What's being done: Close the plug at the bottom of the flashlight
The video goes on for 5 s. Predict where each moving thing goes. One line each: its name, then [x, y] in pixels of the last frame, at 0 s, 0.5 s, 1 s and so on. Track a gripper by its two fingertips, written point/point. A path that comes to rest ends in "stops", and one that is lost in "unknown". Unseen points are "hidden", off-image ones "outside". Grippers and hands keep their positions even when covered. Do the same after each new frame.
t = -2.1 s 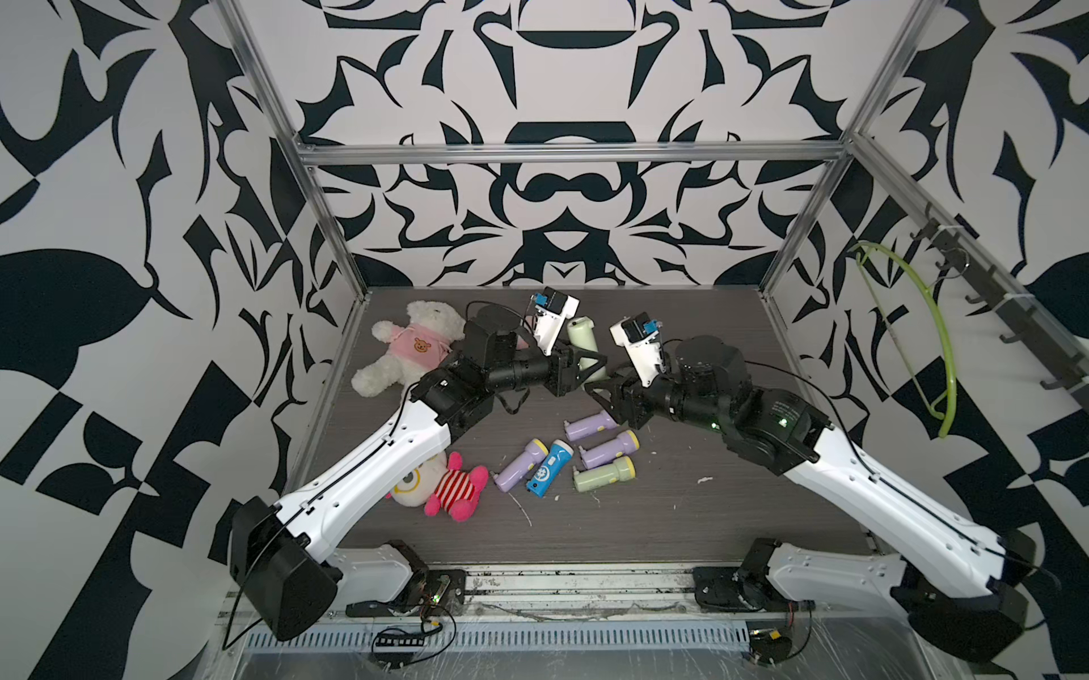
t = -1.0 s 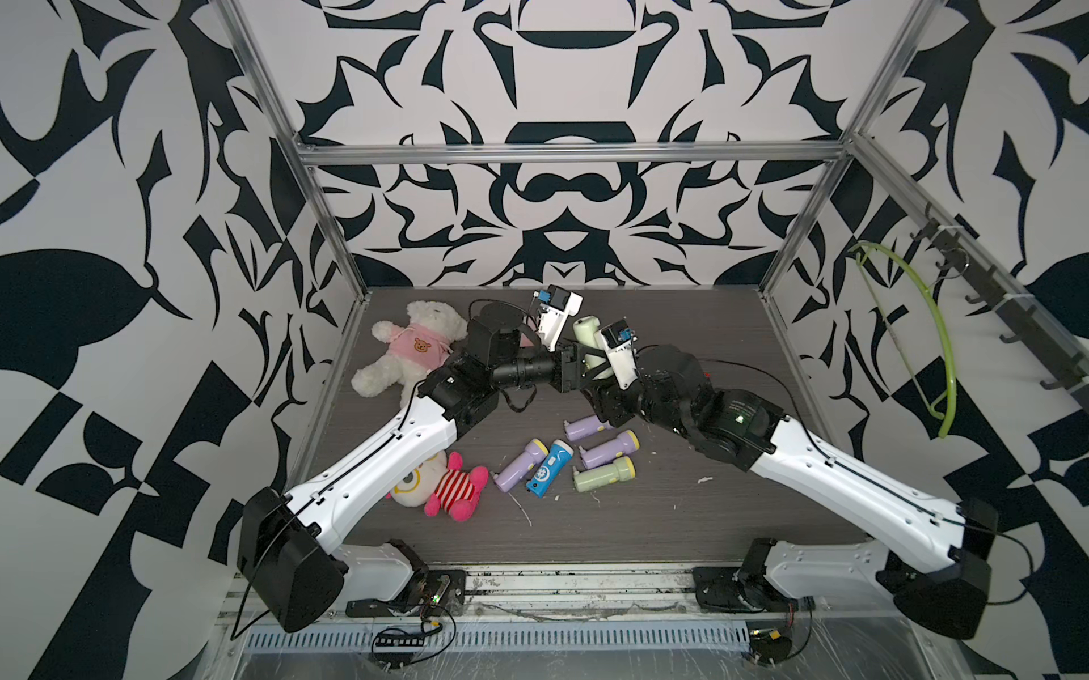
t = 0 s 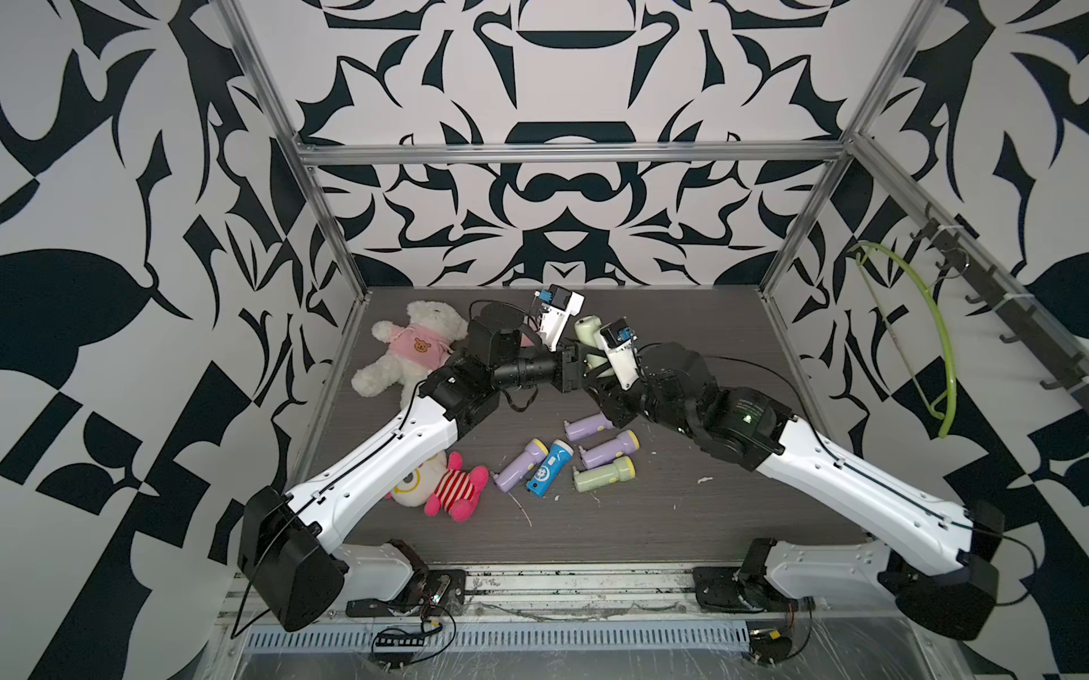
pale green flashlight: [596, 350] [597, 352] [677, 347] [670, 379] [665, 388] stops
robot's left gripper: [605, 352]/[615, 357] [594, 346]/[615, 354] [539, 347]/[572, 349] [507, 354]/[540, 354] [515, 363]/[546, 364] [519, 366]/[550, 366] [521, 368]/[551, 366] [512, 372]/[544, 369] [493, 393]/[525, 389] [485, 407]/[517, 403] [483, 413]/[516, 408]
robot's right gripper: [585, 382]/[603, 370] [589, 386]/[607, 374] [657, 375]/[676, 374] [657, 410]/[675, 411] [653, 412]/[670, 414] [658, 409]/[676, 412] [657, 409]/[682, 414] [639, 402]/[664, 399] [599, 432]/[617, 415] [590, 435]/[601, 422] [578, 440]/[580, 438]

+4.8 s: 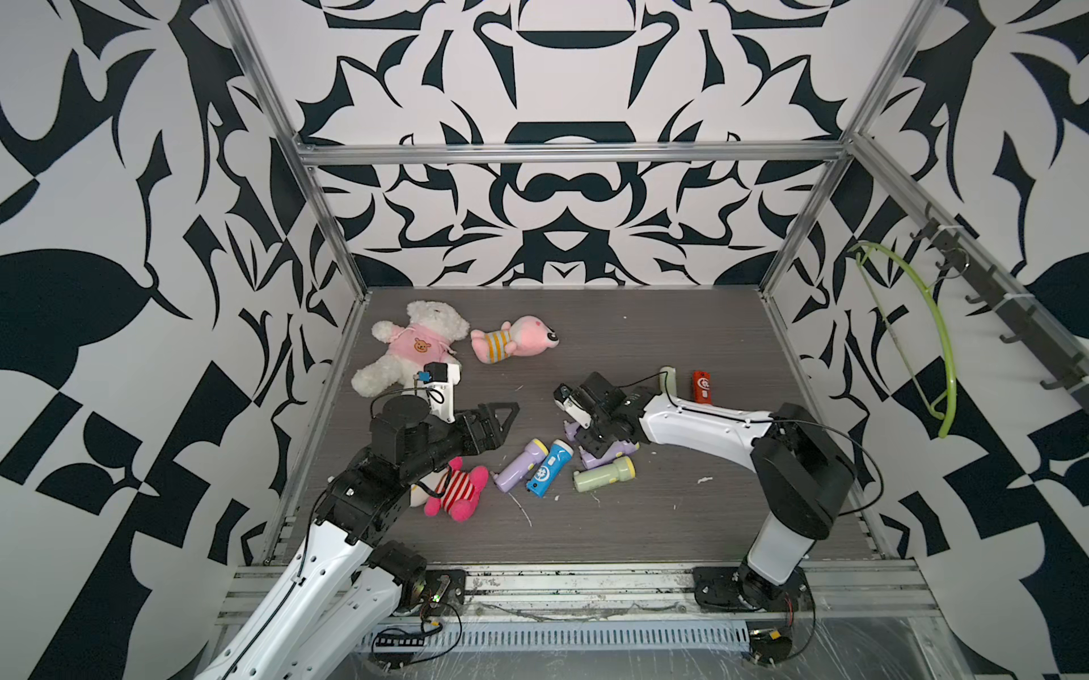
purple flashlight with yellow rim: [592, 423] [595, 415] [603, 407] stops
robot's left gripper: [484, 412]/[517, 407] [482, 417]/[516, 411] [488, 418]/[523, 413] [516, 406]/[548, 399] [548, 385]/[578, 379] [568, 392]/[598, 389] [586, 393]/[620, 394] [589, 400]/[623, 405] [587, 399]/[620, 405] [591, 401]/[616, 405] [597, 402]/[611, 404]
robot's right gripper: [586, 437]/[591, 431] [565, 429]/[568, 426] [580, 386]/[584, 384] [585, 360]/[590, 358] [636, 353]/[646, 349] [690, 361]/[705, 360] [700, 365]/[718, 365] stops

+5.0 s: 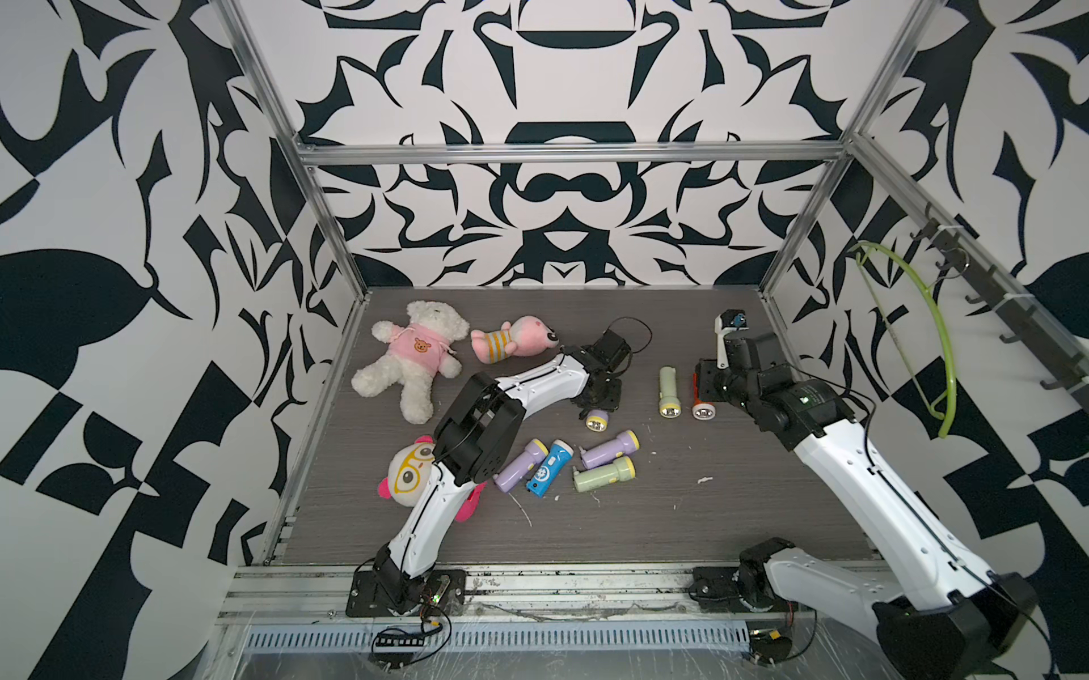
purple flashlight with yellow rim: [601, 405] [596, 394] [590, 385] [583, 382] [573, 395] [564, 424] [559, 439] [556, 447] stops
robot's left gripper: [597, 402]/[611, 404] [592, 386]/[607, 390] [595, 367]/[609, 375] [585, 365]/[599, 377] [576, 381]/[588, 396] [567, 410]/[575, 431] [565, 427]/[571, 450] [567, 432]/[572, 456] [567, 436]/[572, 459] stops
robot's right gripper: [696, 369]/[716, 369] [690, 368]/[707, 368] [675, 361]/[689, 358] [640, 347]/[651, 343] [618, 332]/[626, 327] [587, 371]/[590, 358] [584, 424]/[581, 407] [590, 442]/[585, 423] [583, 443]/[579, 430] [580, 436]/[579, 430] [576, 431]/[575, 426]

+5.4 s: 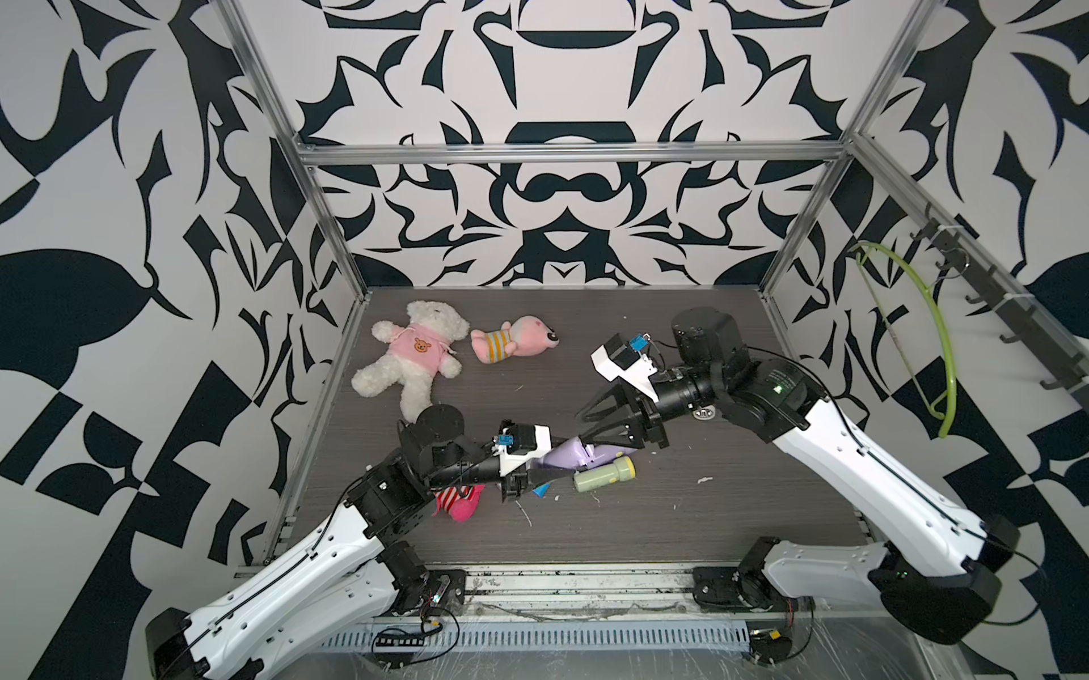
purple flashlight with yellow rim: [558, 456] [558, 456] [556, 459] [556, 461] [556, 466] [569, 449] [589, 400] [626, 372] [637, 378] [643, 383] [642, 388]
robot's left gripper: [571, 444]/[575, 467] [572, 445]/[575, 468] [573, 447]/[576, 471] [573, 450]/[575, 474] [573, 456]/[575, 480] [577, 435]/[580, 459] [591, 388]/[601, 404] [623, 365]/[635, 373] [636, 372]/[649, 375] [640, 378]/[653, 378] [638, 383]/[651, 382]
robot's right gripper: [582, 438]/[577, 421] [584, 447]/[578, 429] [582, 448]/[577, 432] [583, 450]/[578, 436] [579, 445]/[577, 440] [574, 394]/[575, 389] [664, 356]/[672, 351] [697, 352]/[710, 347] [715, 359]/[729, 355] stops

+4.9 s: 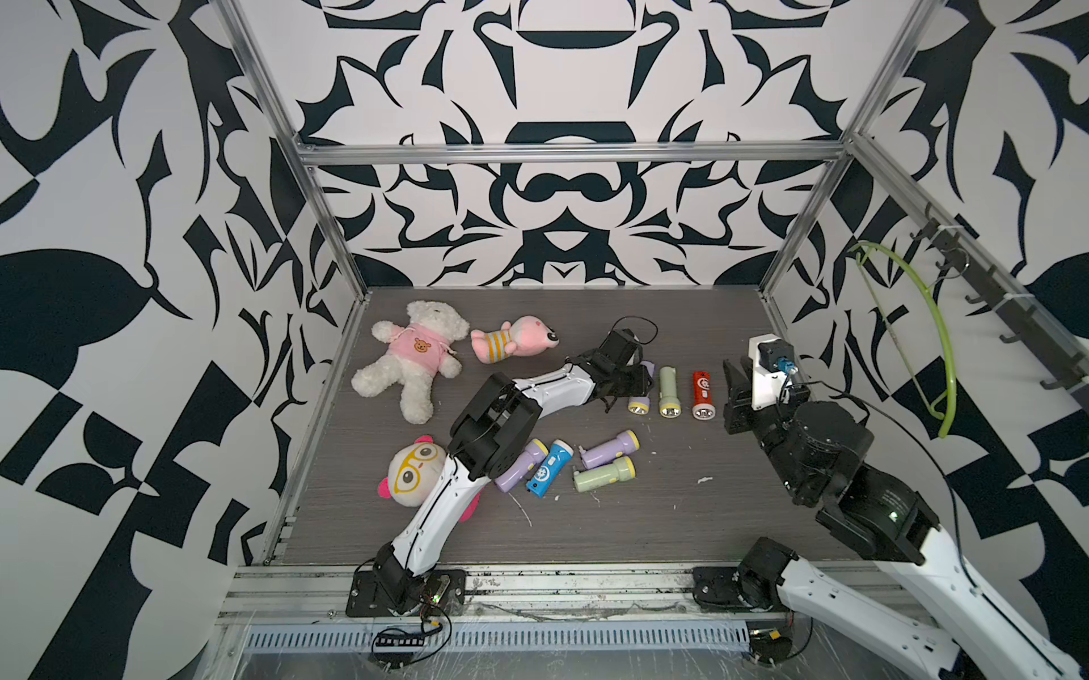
purple flashlight with yellow rim: [521, 464] [521, 464] [521, 464] [521, 464] [521, 464] [521, 464] [521, 464] [521, 464] [523, 463] [524, 455] [520, 436]
robot's left gripper: [638, 384]/[651, 384] [635, 384]/[651, 383] [633, 383]/[650, 383] [600, 362]/[621, 364] [549, 400]/[571, 402] [488, 426]/[510, 423] [505, 472]/[514, 472] [505, 505]/[514, 504] [511, 496]/[519, 495] [513, 468]/[523, 467] [502, 446]/[513, 444]
robot's right gripper: [718, 361]/[733, 358] [716, 361]/[731, 358] [715, 362]/[731, 358] [688, 366]/[704, 361] [645, 387]/[658, 382] [579, 438]/[587, 431] [531, 429]/[532, 428] [520, 402]/[520, 402] [514, 418]/[514, 418] [525, 412]/[525, 412] [528, 419]/[528, 419]

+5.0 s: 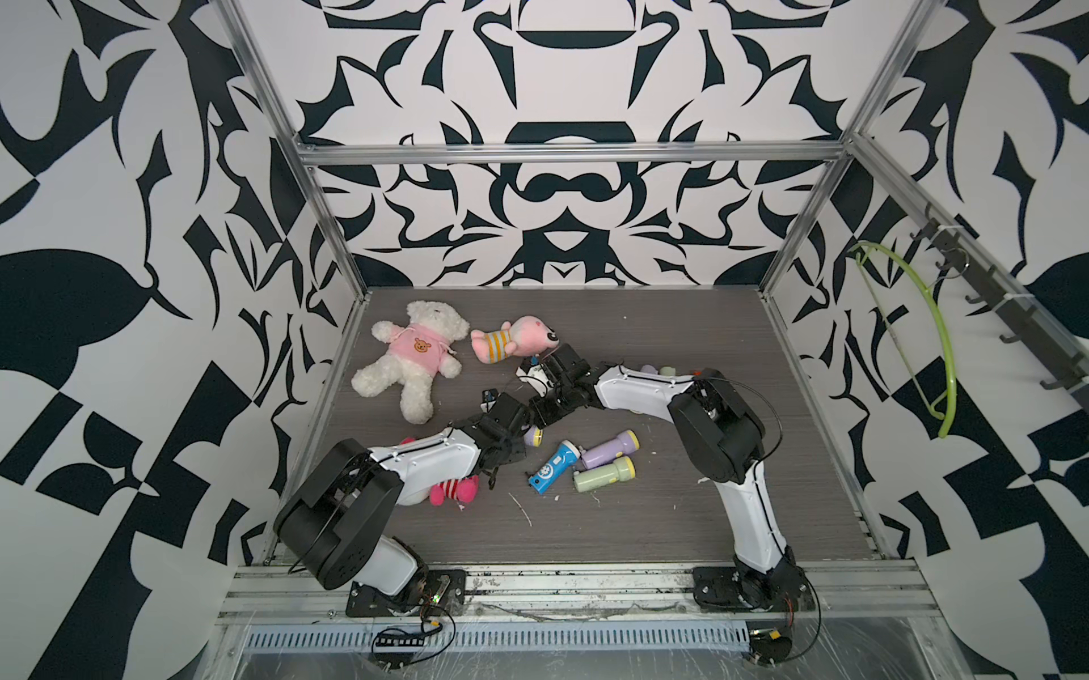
purple flashlight with yellow rim: [519, 437] [525, 430] [530, 429] [531, 428] [529, 427] [534, 425] [542, 397] [555, 381] [569, 381] [575, 394] [576, 414]
robot's left gripper: [503, 447]/[513, 445] [496, 439]/[518, 435] [497, 425]/[522, 421] [514, 411]/[539, 408] [524, 419]/[540, 418] [532, 416]/[546, 415] [541, 383]/[556, 385] [557, 366]/[571, 373] [575, 363]/[586, 374] [577, 374]/[586, 387] [588, 402]/[592, 419]
robot's right gripper: [528, 419]/[528, 419] [537, 431]/[537, 431] [543, 434]/[543, 434] [571, 399]/[571, 399] [628, 395]/[630, 395] [657, 390]/[660, 390] [671, 392]/[679, 391] [672, 374]/[680, 372] [665, 375]/[671, 373] [659, 385]/[668, 378] [621, 402]/[624, 392]

